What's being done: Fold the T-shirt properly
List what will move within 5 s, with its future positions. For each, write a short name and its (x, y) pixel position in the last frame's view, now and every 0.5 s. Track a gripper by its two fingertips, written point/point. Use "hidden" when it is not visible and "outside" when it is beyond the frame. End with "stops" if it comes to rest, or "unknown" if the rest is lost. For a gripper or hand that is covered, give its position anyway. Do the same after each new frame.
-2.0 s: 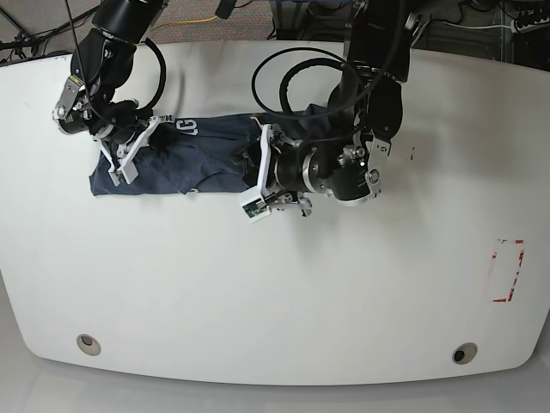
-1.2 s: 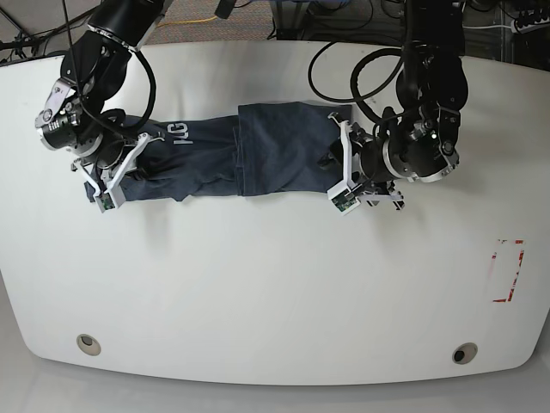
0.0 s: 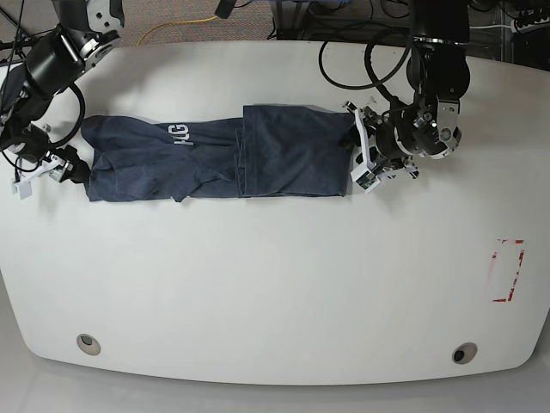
navy T-shirt with white lettering: (219, 157) (225, 159) (228, 157) (215, 164) (234, 172) (250, 174) stops
robot's left gripper: (356, 168)/(342, 154) (363, 181)/(348, 167) (363, 177)/(348, 164) (350, 179)/(335, 167) (311, 173)/(296, 163) (306, 173)/(290, 162) (305, 173)/(290, 162) (336, 212)/(320, 204) (427, 215)/(409, 211) (391, 219)/(374, 208) (294, 211)/(281, 192)
robot's right gripper: (82, 181)/(65, 170) (125, 186)/(110, 174) (131, 162)/(129, 161) (113, 186)/(110, 186) (184, 190)/(181, 191) (248, 193)/(245, 195) (280, 178)/(253, 196) (294, 172)/(263, 203) (273, 179)/(245, 199) (308, 182)/(281, 204) (221, 216)/(193, 231)

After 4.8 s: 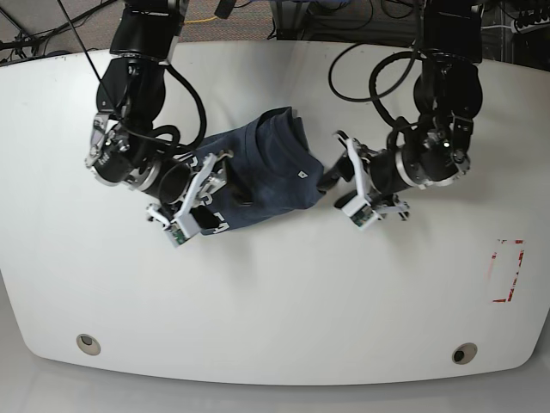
navy T-shirt with white lettering: (251, 173) (248, 173) (251, 180) (270, 186) (279, 188) (298, 184) (316, 183) (320, 182) (358, 181) (434, 170) (511, 159)
robot's left gripper: (342, 216)/(326, 200) (279, 197)/(267, 178) (301, 213)/(289, 198) (300, 246)/(289, 230) (324, 268)/(309, 249) (336, 219)/(320, 204) (347, 222)/(330, 207) (325, 225)/(296, 209) (390, 210)/(368, 203) (521, 189)/(501, 182) outside/(532, 198)
robot's right gripper: (251, 205)/(222, 223) (213, 229)/(203, 233) (214, 213)/(204, 218) (225, 180)/(214, 186) (221, 196)/(210, 203) (224, 170)/(214, 176) (287, 151)/(277, 159) (226, 174)/(215, 181) (179, 182)/(168, 187) (171, 189)/(160, 195) (173, 188)/(161, 194)

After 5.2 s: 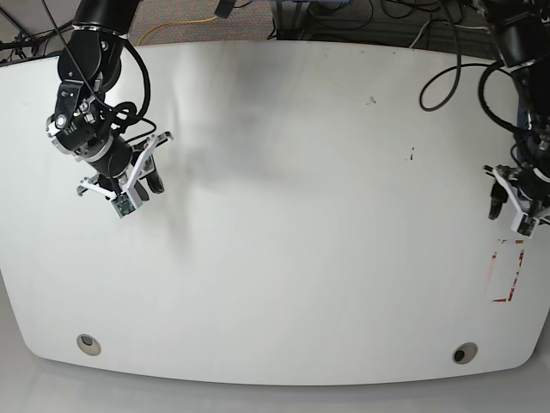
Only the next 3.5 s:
robot's left gripper: (523, 235)/(500, 225) (459, 215)/(433, 208) (405, 121)/(377, 115) (383, 3)/outside outside outside (388, 3)/(369, 1) (399, 6)/(380, 4)
robot's right gripper: (161, 193)/(149, 199) (146, 208)/(134, 212) (141, 131)/(129, 134) (140, 34)/(129, 36) outside outside outside outside

